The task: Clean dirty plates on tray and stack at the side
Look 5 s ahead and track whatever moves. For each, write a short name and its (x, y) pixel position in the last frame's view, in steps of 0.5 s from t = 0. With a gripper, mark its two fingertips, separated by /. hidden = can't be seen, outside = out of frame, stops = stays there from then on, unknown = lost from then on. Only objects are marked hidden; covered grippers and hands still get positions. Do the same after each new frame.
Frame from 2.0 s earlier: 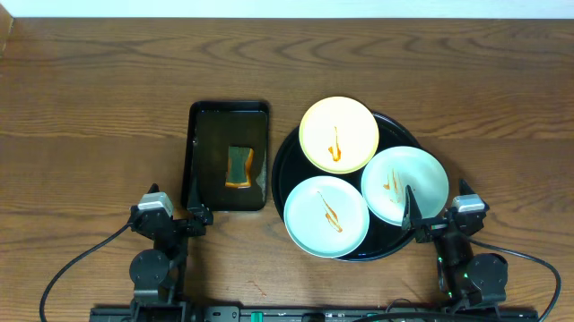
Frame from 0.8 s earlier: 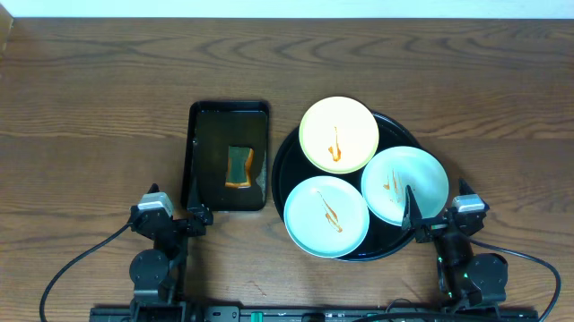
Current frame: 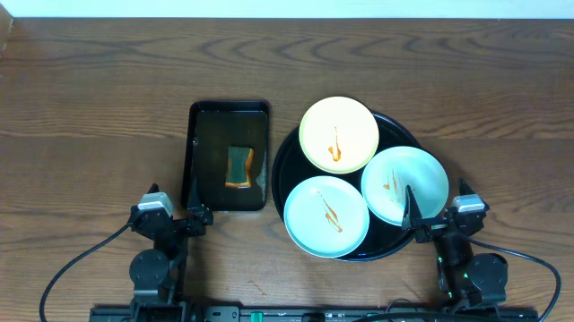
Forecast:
robot's left gripper: (156, 187)/(194, 181) (165, 200)/(201, 193) (169, 196)/(206, 186) (169, 188)/(207, 178) (195, 150)/(229, 147) (225, 168)/(250, 170) (231, 165)/(248, 166) (233, 170)/(245, 171) (234, 158)/(236, 158) (233, 175)/(235, 175) (229, 173)/(231, 173)
robot's right gripper: (408, 187)/(456, 181) (404, 191)/(449, 186) (405, 183)/(451, 184) (399, 175)/(444, 174) (398, 174)/(444, 172) (398, 174)/(444, 172) (398, 174)/(444, 172) (398, 175)/(444, 173) (398, 176)/(444, 174) (399, 177)/(444, 175) (407, 178)/(454, 180)

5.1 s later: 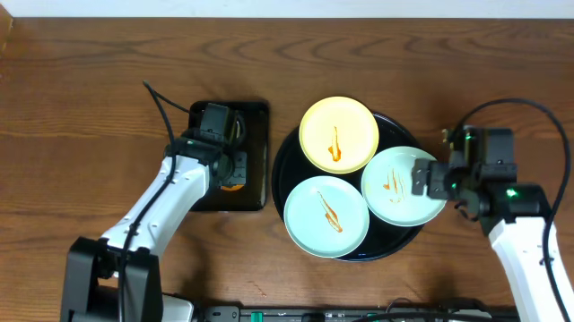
orange and green sponge: (234, 171) (233, 165) (233, 165) (234, 162) (235, 145) (233, 111) (234, 117) (238, 145) (252, 159) (265, 165) (288, 143)
yellow plate: (339, 135) (339, 135) (332, 134) (321, 132) stops
pale green plate: (404, 186) (404, 186) (402, 182) (397, 176) stops
robot's left gripper: (228, 172)/(230, 172) (226, 167)/(230, 167) (226, 167)/(230, 167) (228, 165)/(230, 165) (232, 145)/(234, 145) (228, 115)/(230, 115) (228, 115)/(230, 115) (233, 146)/(234, 145) (254, 168)/(256, 168) (263, 173)/(265, 173) (270, 149)/(272, 149)
robot's right gripper: (415, 171)/(461, 176) (437, 176)/(458, 183) (439, 184)/(439, 184) (434, 184)/(434, 184) stops

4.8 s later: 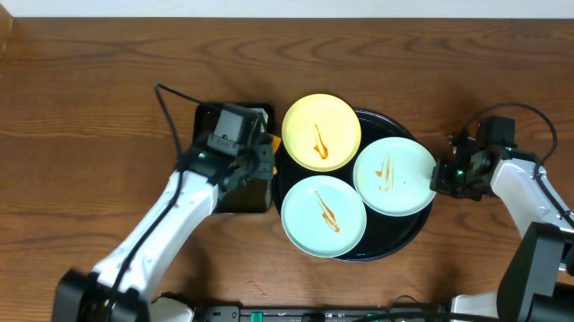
orange and green sponge: (266, 155) (320, 126) (395, 172) (385, 171) (376, 170) (375, 171) (395, 171) (400, 169) (382, 164) (388, 174) (392, 180)
yellow plate: (321, 132) (321, 132) (321, 132) (321, 132) (321, 132) (321, 132) (321, 132) (317, 128) (306, 116) (313, 116) (313, 106)
pale green plate: (396, 176) (392, 176) (392, 176) (391, 177) (391, 178) (390, 180) (390, 180) (385, 175) (372, 162) (378, 170) (382, 175)
robot's left gripper: (263, 157)/(264, 157) (317, 126)/(319, 126) (391, 172)/(392, 173) (410, 185)/(411, 186) (384, 176)/(387, 177) (378, 165)/(380, 165) (395, 166)/(397, 166) (407, 182)/(408, 183) (378, 165)/(379, 165) (380, 168)/(381, 169) (388, 180)/(389, 181)
robot's right gripper: (434, 184)/(434, 184) (430, 184)/(430, 184) (430, 184)/(430, 184) (429, 186)/(429, 186) (429, 188)/(429, 188) (428, 188)/(428, 188) (428, 188)/(428, 188) (428, 189)/(428, 189) (428, 189)/(428, 189) (419, 183)/(426, 186) (407, 186)/(416, 189)

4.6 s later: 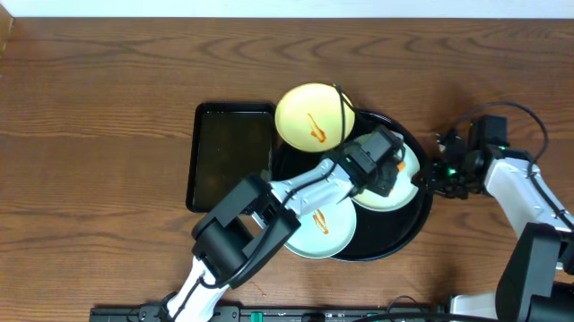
orange and green sponge: (390, 177) (392, 180) (394, 183) (380, 169) (356, 164) (320, 156) (286, 152) stops
yellow plate: (315, 117) (313, 103) (310, 89) stops
robot's left gripper: (384, 175)/(386, 175) (388, 181)/(389, 181) (388, 181)/(389, 182) (383, 176)/(385, 177) (351, 164)/(353, 165) (306, 154)/(308, 154) (277, 149)/(279, 149) stops
robot's right gripper: (412, 180)/(421, 183) (409, 188)/(419, 191) (413, 189)/(419, 191) (415, 197)/(415, 197) (415, 198)/(415, 198) (412, 188)/(412, 188) (404, 186)/(404, 186) (398, 188)/(411, 192) (407, 209)/(421, 215) (399, 206)/(410, 212) (411, 198)/(411, 198)

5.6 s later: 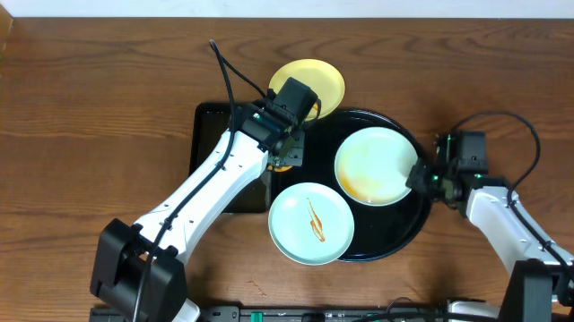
pale green plate: (377, 166) (390, 152) (395, 141) (393, 134) (408, 134) (462, 139) (499, 158) (491, 159) stops
light blue plate: (311, 224) (311, 224) (311, 224) (311, 224) (311, 224) (311, 224) (311, 224) (311, 224) (310, 226) (308, 232) (335, 193)
robot's right gripper: (414, 175)/(414, 175) (439, 157)/(439, 157) (418, 126)/(418, 126) (419, 116)/(419, 116) (432, 125)/(432, 125) (521, 150)/(521, 150) (539, 178)/(540, 178) (455, 164)/(470, 175) (353, 219)/(372, 222) (344, 231)/(344, 231) (373, 194)/(373, 194)

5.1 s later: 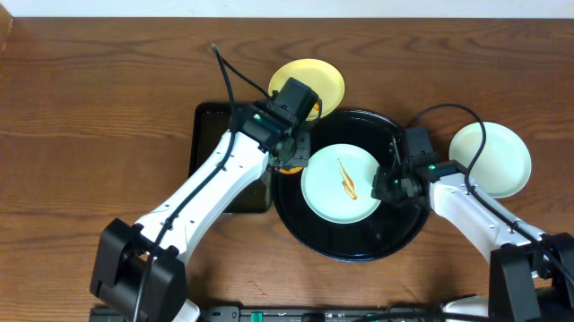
orange and green sponge: (293, 155) (351, 177) (368, 187) (364, 193) (345, 180) (319, 168) (279, 159) (241, 158) (232, 164) stops
robot's left gripper: (285, 153)/(287, 154) (352, 179)/(354, 179) (368, 188)/(370, 188) (361, 193)/(363, 193) (336, 165)/(340, 165) (311, 174)/(313, 174) (269, 159)/(271, 159) (234, 157)/(236, 157) (223, 165)/(246, 163) (212, 161)/(238, 157) (211, 163)/(237, 160)
robot's right gripper: (380, 189)/(380, 189) (385, 191)/(385, 191) (385, 191)/(385, 191) (387, 193)/(387, 193) (387, 197)/(387, 197) (387, 197)/(387, 197) (384, 197)/(390, 198) (385, 197)/(385, 197) (384, 193)/(384, 193) (377, 178)/(377, 178) (402, 157)/(402, 157)

